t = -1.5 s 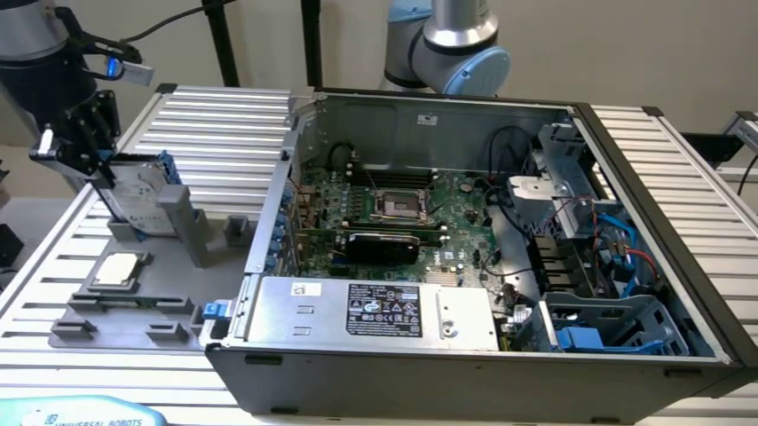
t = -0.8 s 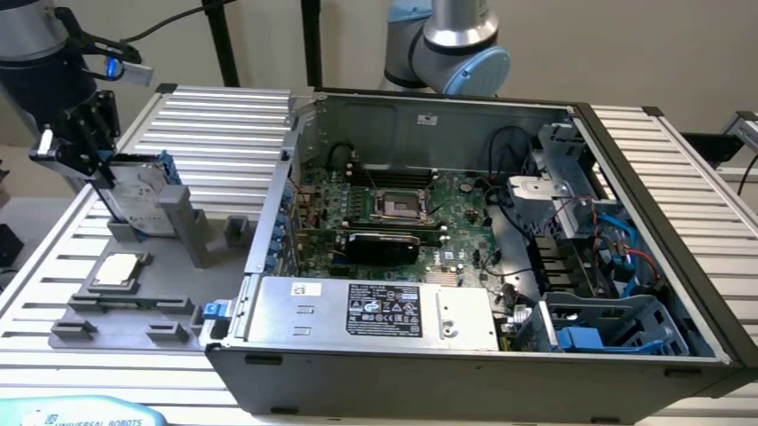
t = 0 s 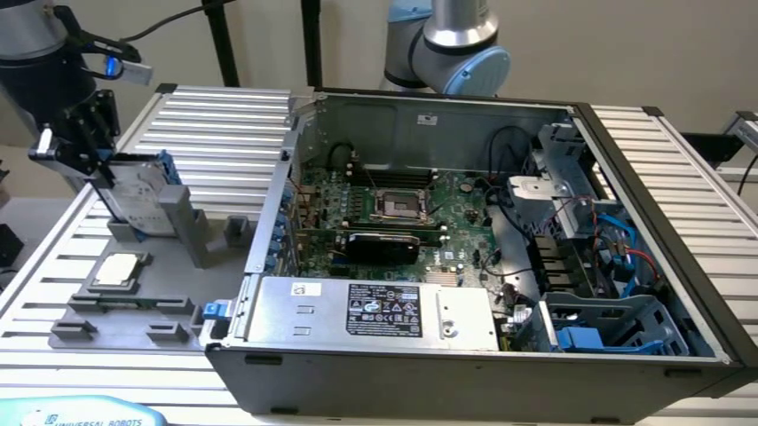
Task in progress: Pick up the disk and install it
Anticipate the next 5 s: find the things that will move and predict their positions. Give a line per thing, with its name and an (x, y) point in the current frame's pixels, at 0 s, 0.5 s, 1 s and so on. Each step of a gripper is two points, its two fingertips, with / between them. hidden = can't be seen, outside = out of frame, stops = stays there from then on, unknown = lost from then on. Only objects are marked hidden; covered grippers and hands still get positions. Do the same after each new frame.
hard drive in blue caddy: (148, 195) (143, 186) (138, 177) (133, 168) (128, 159) (122, 145) (117, 129) (117, 113) (125, 97) (139, 85) (157, 82)
gripper: (113, 174)/(105, 186) (110, 170)/(103, 182) (106, 163)/(98, 175) (99, 151)/(90, 163) (91, 136)/(82, 148) (83, 120)/(73, 132) (77, 103)/(67, 115) (77, 85)/(66, 96) (84, 66)/(74, 78) (100, 54)/(90, 66) (120, 51)/(111, 62)

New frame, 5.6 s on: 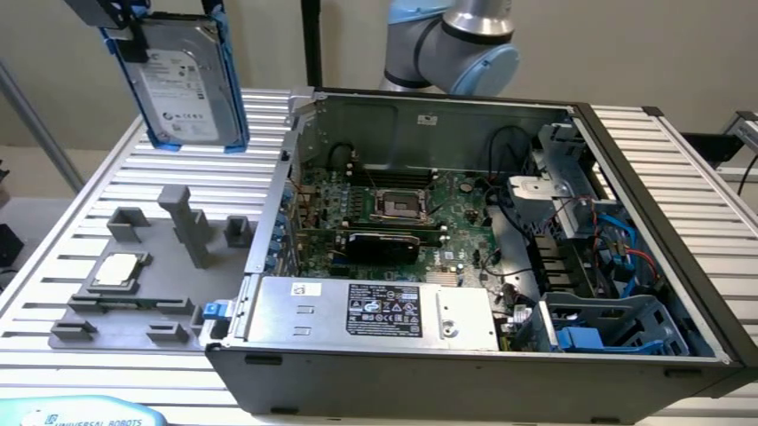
hard drive in blue caddy: (181, 80) (200, 78) (220, 76) (239, 73) (258, 71) (281, 72) (305, 73) (330, 74) (355, 75) (379, 75) (404, 75)
gripper: (146, 49)/(137, 60) (166, 46)/(158, 57) (185, 40)/(178, 51) (205, 31)/(198, 42) (227, 33)/(221, 44) (251, 35)/(246, 46) (275, 36)/(271, 48) (299, 37)/(296, 49) (323, 39)/(321, 51) (346, 40)/(346, 52) (370, 41)/(371, 53)

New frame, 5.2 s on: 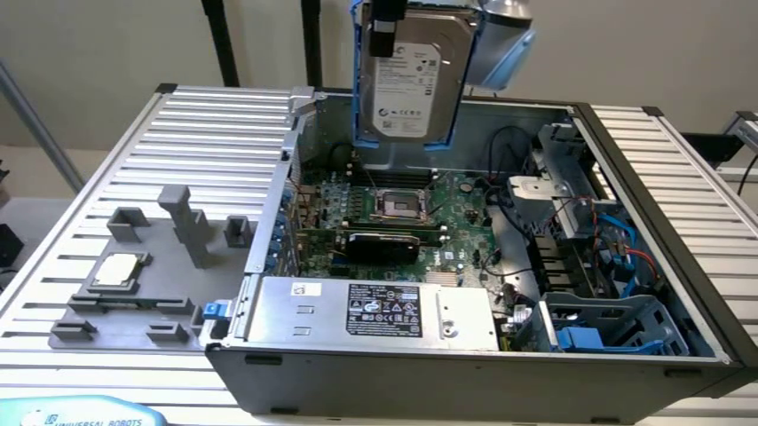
hard drive in blue caddy: (415, 76) (438, 78) (461, 83) (482, 89) (500, 97) (517, 105) (534, 114) (550, 123) (567, 131) (585, 140) (602, 148)
gripper: (380, 41)/(380, 54) (404, 44)/(406, 57) (428, 49)/(431, 62) (449, 55)/(452, 69) (465, 62)/(469, 76) (480, 70)/(486, 85) (496, 78)/(502, 94) (512, 87)/(520, 103) (530, 95)/(538, 112) (544, 104)/(553, 122) (563, 112)/(574, 131)

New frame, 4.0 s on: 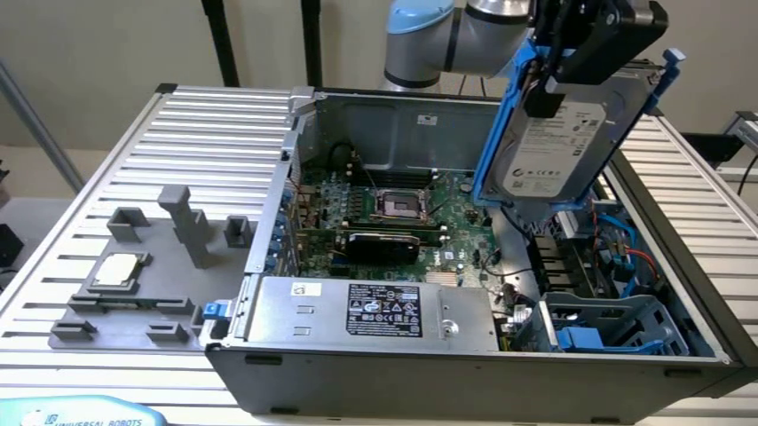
hard drive in blue caddy: (567, 131) (585, 140) (602, 148) (620, 157) (641, 170) (663, 185) (681, 205) (694, 225) (687, 239) (676, 245) (667, 250)
gripper: (530, 95)/(538, 112) (544, 104)/(553, 122) (563, 112)/(574, 131) (586, 117)/(598, 137) (610, 126)/(623, 147) (632, 137)/(647, 160) (656, 153)/(674, 178) (674, 177)/(693, 204) (669, 191)/(687, 218) (661, 200)/(679, 228) (656, 209)/(672, 236)

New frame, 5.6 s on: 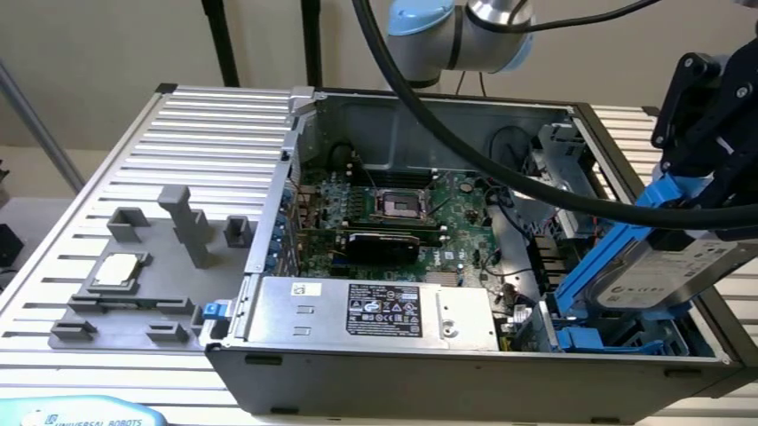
hard drive in blue caddy: (659, 256) (656, 260) (653, 263) (649, 264) (647, 264) (644, 265) (642, 266) (638, 269) (635, 271) (631, 275) (627, 279)
gripper: (647, 215)/(663, 241) (646, 219)/(662, 244) (644, 225)/(660, 250) (639, 224)/(654, 249) (637, 224)/(652, 249) (635, 224)/(650, 249) (632, 227)/(646, 251) (628, 229)/(642, 254) (623, 230)/(637, 255) (618, 234)/(631, 258) (614, 238)/(627, 262)

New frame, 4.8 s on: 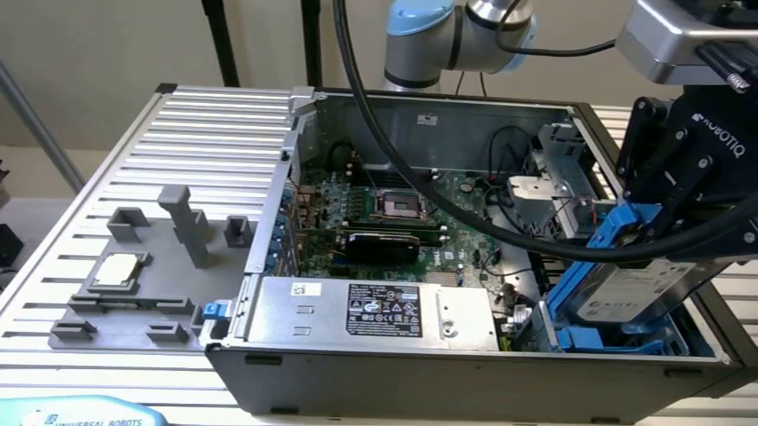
hard drive in blue caddy: (629, 277) (625, 282) (621, 286) (617, 290) (612, 296) (609, 302) (606, 305) (604, 308) (602, 311) (596, 322) (587, 338)
gripper: (616, 236)/(629, 260) (612, 240)/(624, 264) (607, 244)/(619, 267) (602, 248)/(614, 272) (599, 255)/(611, 279) (595, 262)/(606, 286) (593, 267)/(604, 290) (592, 269)/(603, 293) (589, 273)/(600, 297) (587, 276)/(598, 301) (584, 270)/(602, 308)

